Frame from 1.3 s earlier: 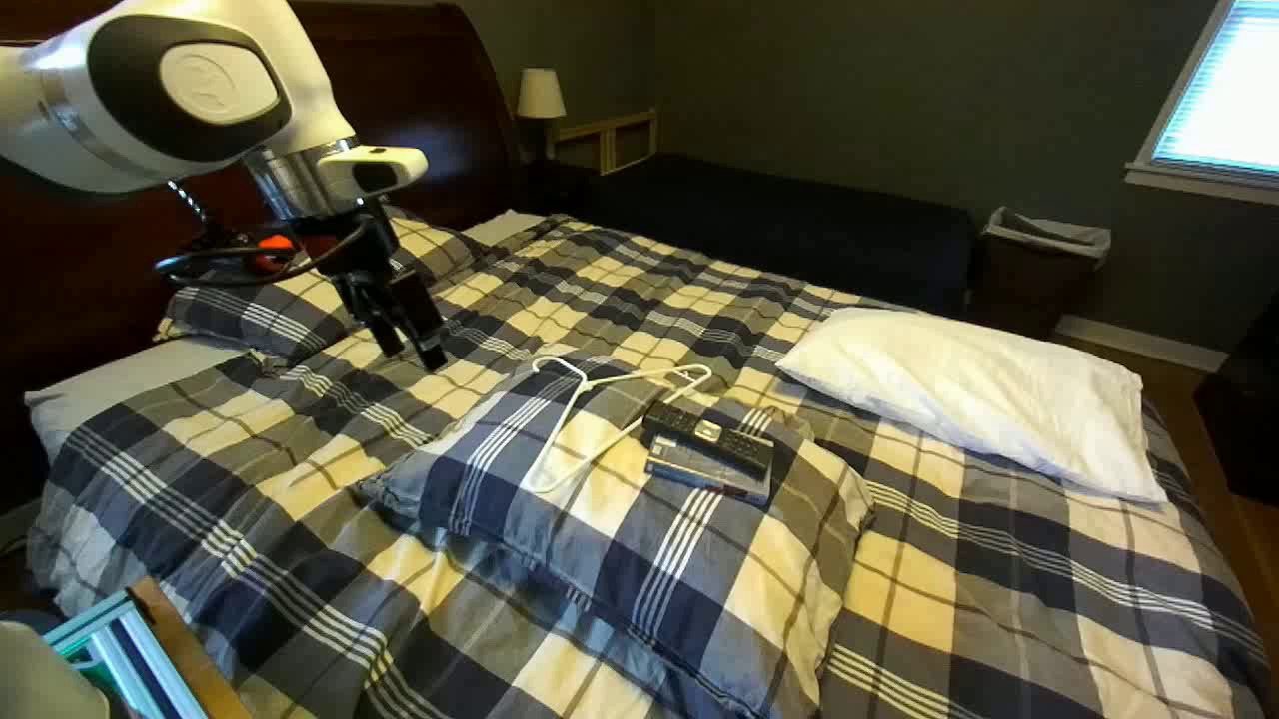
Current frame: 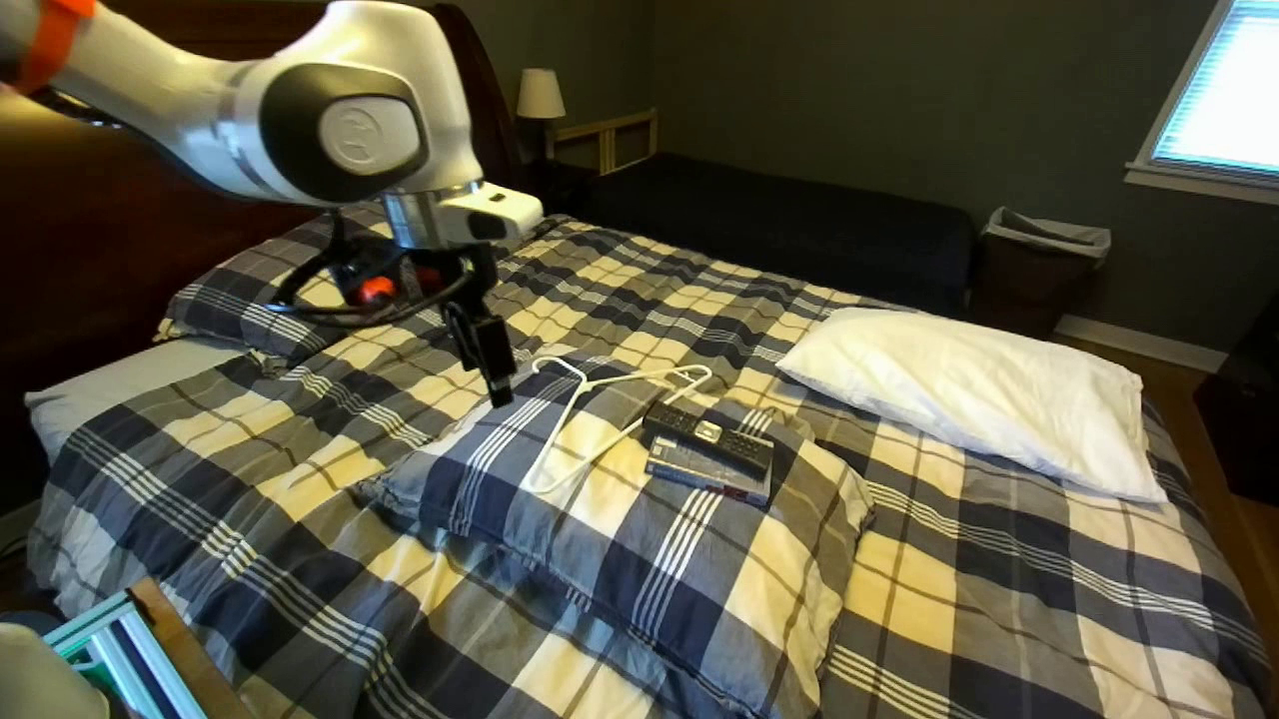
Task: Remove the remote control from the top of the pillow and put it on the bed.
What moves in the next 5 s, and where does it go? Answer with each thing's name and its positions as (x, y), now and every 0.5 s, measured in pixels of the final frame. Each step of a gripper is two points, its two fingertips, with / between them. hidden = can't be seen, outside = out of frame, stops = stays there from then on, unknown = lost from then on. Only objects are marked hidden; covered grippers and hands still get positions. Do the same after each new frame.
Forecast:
gripper: (506, 403)/(477, 371) (626, 406)/(609, 361) (644, 390)/(627, 348) (641, 381)/(632, 341) (633, 399)/(628, 366) (635, 397)/(630, 364) (635, 397)/(631, 364) (653, 422)/(658, 389) (661, 429)/(667, 396) (672, 432)/(683, 400) (681, 438)/(693, 407)

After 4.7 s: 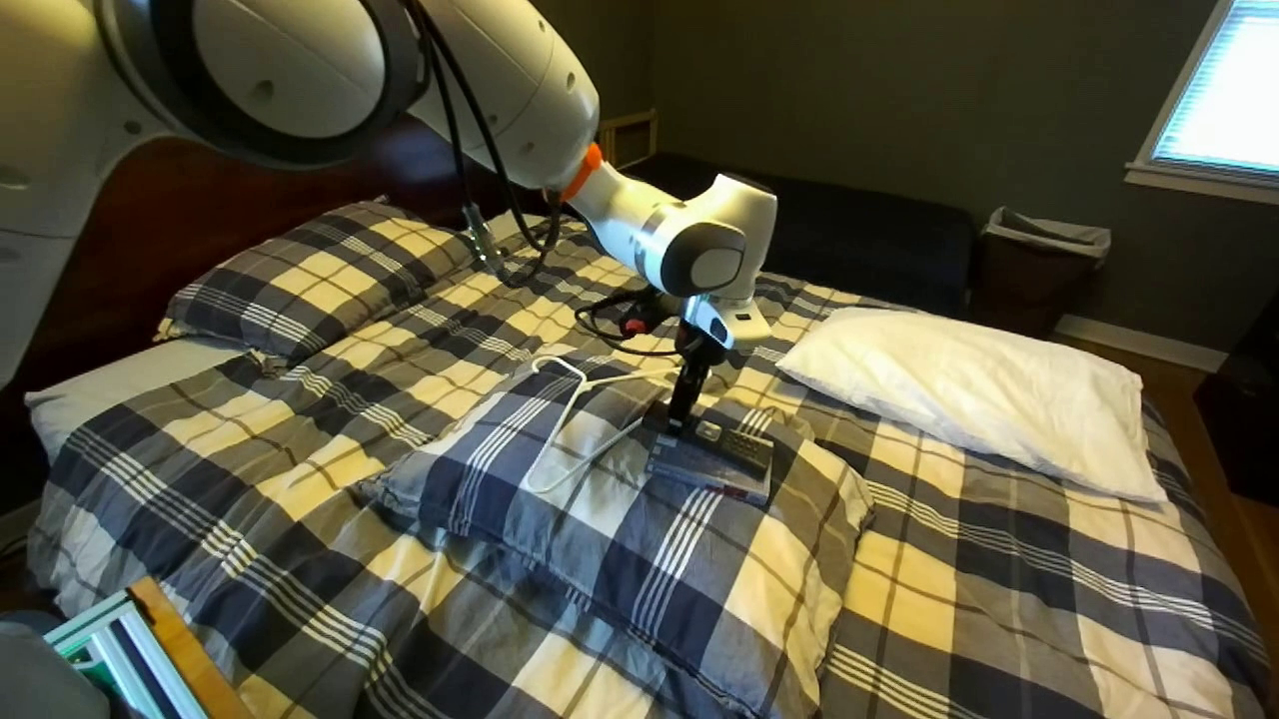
black remote control: (707, 433) (709, 433) (698, 396) (681, 357) (579, 321) (545, 317) (480, 296) (432, 286) (408, 286) (368, 331) (378, 335)
gripper: (676, 436)/(689, 405) (684, 440)/(693, 415) (690, 433)/(696, 415) (660, 372)/(658, 357) (544, 330)/(536, 323) (553, 333)/(545, 326) (478, 284)/(464, 283) (437, 272)/(418, 275) (408, 278)/(394, 276) (361, 324)/(352, 323) (369, 331)/(358, 333)

